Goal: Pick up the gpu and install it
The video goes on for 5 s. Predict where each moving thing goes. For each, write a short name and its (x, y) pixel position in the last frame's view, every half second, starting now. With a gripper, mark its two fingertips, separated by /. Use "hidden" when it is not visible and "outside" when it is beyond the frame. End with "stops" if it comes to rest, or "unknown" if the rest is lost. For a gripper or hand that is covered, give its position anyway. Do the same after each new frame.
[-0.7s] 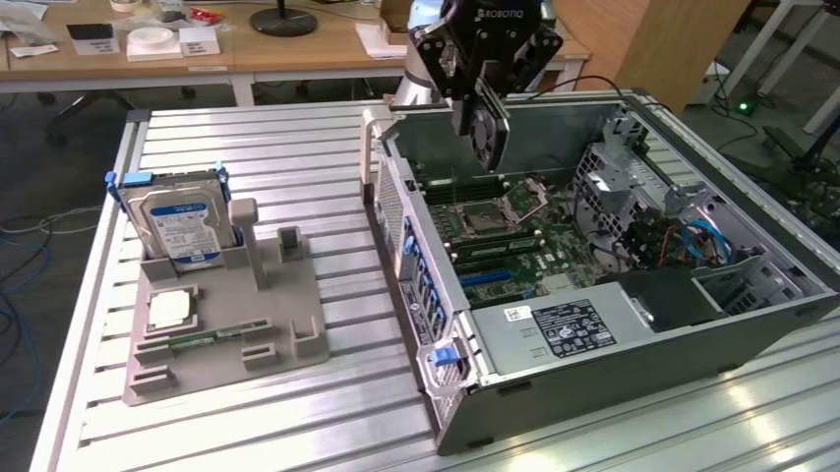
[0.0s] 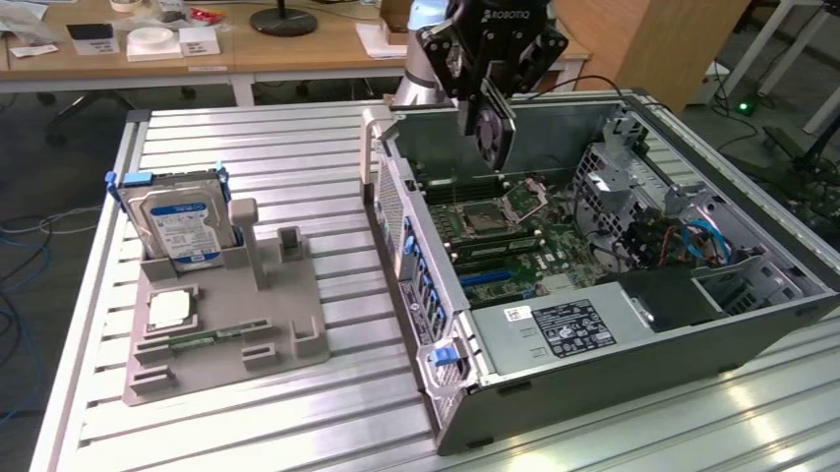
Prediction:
graphics card with fan: (491, 125) (495, 125) (498, 125) (502, 125) (506, 125) (511, 125) (517, 125) (524, 125) (530, 125) (536, 125) (541, 125)
gripper: (481, 133)/(464, 134) (484, 133)/(467, 134) (487, 133)/(470, 134) (490, 133)/(473, 134) (494, 133)/(477, 134) (499, 133)/(482, 134) (505, 132)/(488, 134) (512, 132)/(496, 133) (517, 132)/(501, 133) (521, 132)/(505, 133) (525, 132)/(509, 133)

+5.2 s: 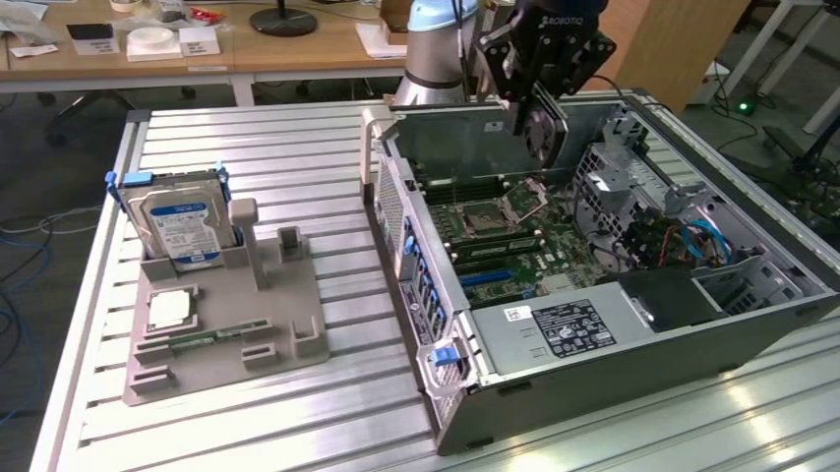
graphics card with fan: (543, 125) (549, 125) (555, 125) (561, 126) (567, 126) (574, 126) (581, 126) (588, 126) (595, 126) (602, 126) (608, 126)
gripper: (527, 132)/(511, 133) (532, 132)/(516, 133) (538, 132)/(522, 133) (544, 132)/(528, 133) (549, 131)/(534, 133) (556, 131)/(540, 133) (562, 131)/(547, 132) (570, 131)/(555, 132) (578, 130)/(563, 132) (585, 130)/(570, 131) (588, 130)/(573, 131)

